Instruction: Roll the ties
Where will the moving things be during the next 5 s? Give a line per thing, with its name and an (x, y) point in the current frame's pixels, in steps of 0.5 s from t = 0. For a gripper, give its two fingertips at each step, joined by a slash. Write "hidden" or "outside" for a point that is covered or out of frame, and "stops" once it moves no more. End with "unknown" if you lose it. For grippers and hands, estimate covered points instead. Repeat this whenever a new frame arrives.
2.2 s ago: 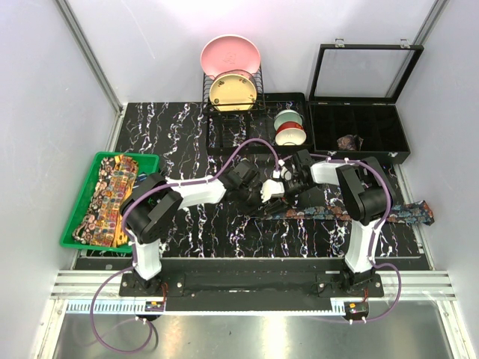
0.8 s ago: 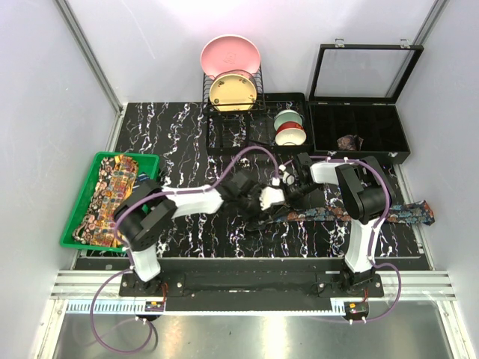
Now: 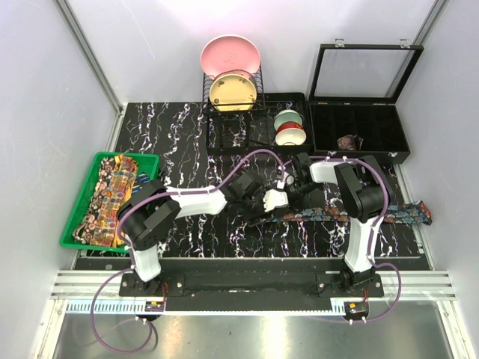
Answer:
right gripper: (269, 215)/(273, 218) (268, 216)/(272, 218) (268, 216)/(272, 218) (269, 215)/(273, 217) (271, 213)/(275, 216) (277, 207)/(282, 212) (280, 200)/(287, 209) (277, 200)/(282, 209) (275, 200)/(280, 210) stops

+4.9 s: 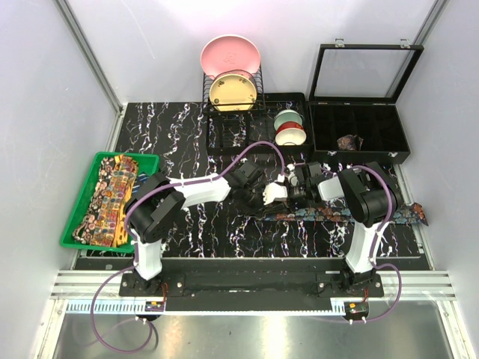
left gripper: (266, 215)/(281, 209) (266, 215)/(281, 209) (265, 215)/(280, 209) (261, 218)/(278, 210) (260, 219)/(275, 211) (260, 215)/(272, 210) (259, 214)/(272, 210) (259, 214)/(272, 209) (258, 213)/(272, 209) (257, 214)/(271, 209) (253, 219)/(266, 211)
right gripper: (273, 200)/(278, 210) (272, 200)/(277, 210) (272, 200)/(276, 210) (271, 202)/(276, 211) (272, 208)/(276, 213) (271, 209)/(276, 214) (270, 205)/(275, 212) (269, 201)/(273, 210) (267, 200)/(271, 210) (266, 201)/(270, 211) (266, 207)/(270, 212)

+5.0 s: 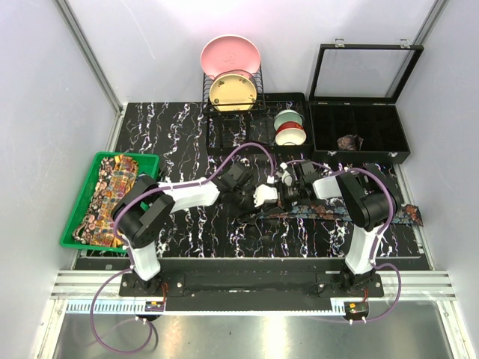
right gripper: (266, 207)/(270, 212) (265, 209)/(269, 212) (272, 198)/(278, 208) (265, 200)/(271, 209) (261, 201)/(266, 211) (259, 203)/(264, 212) (257, 211)/(262, 216) (257, 214)/(262, 217) (260, 217)/(264, 219) stops

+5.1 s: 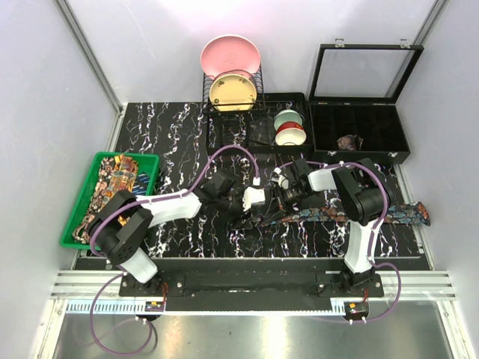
left gripper: (247, 225)/(260, 218) (245, 228)/(256, 221) (249, 225)/(260, 218) (255, 220)/(267, 213) (261, 217)/(274, 212) (267, 215)/(282, 209) (268, 215)/(284, 209) (268, 215)/(284, 210) (263, 218)/(278, 211) (257, 220)/(272, 213) (255, 221)/(269, 214)
right gripper: (262, 219)/(266, 221) (262, 219)/(266, 221) (262, 219)/(266, 221) (263, 215)/(267, 218) (270, 211)/(275, 215) (282, 203)/(288, 210) (282, 203)/(288, 210) (282, 204)/(288, 210) (278, 207)/(284, 212) (275, 211)/(279, 214) (272, 213)/(275, 215)

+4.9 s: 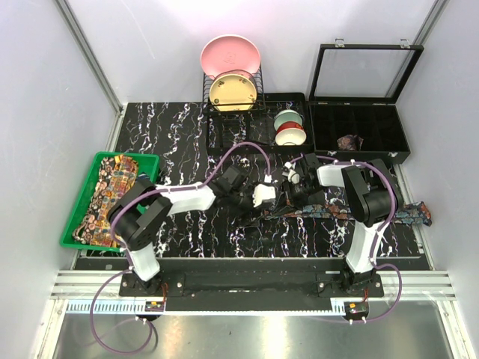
left gripper: (253, 222)/(267, 214) (258, 218)/(270, 213) (253, 221)/(266, 214) (256, 219)/(268, 213) (262, 218)/(277, 210) (266, 216)/(282, 209) (270, 214)/(285, 208) (268, 216)/(284, 209) (260, 217)/(274, 210) (262, 217)/(273, 210) (254, 217)/(266, 212)
right gripper: (272, 213)/(275, 215) (270, 214)/(274, 216) (266, 216)/(270, 218) (266, 216)/(269, 218) (266, 215)/(270, 218) (274, 210)/(279, 214) (286, 198)/(293, 205) (284, 202)/(290, 209) (277, 209)/(281, 212) (275, 211)/(278, 214) (272, 212)/(276, 214)

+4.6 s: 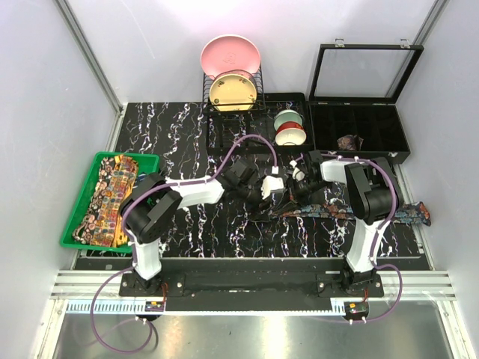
left gripper: (263, 217)/(273, 209) (252, 217)/(263, 213) (247, 217)/(259, 215) (256, 215)/(266, 211) (264, 213)/(277, 209) (266, 213)/(279, 209) (264, 214)/(279, 209) (255, 220)/(269, 213) (258, 219)/(269, 214) (251, 217)/(263, 213) (240, 217)/(251, 213)

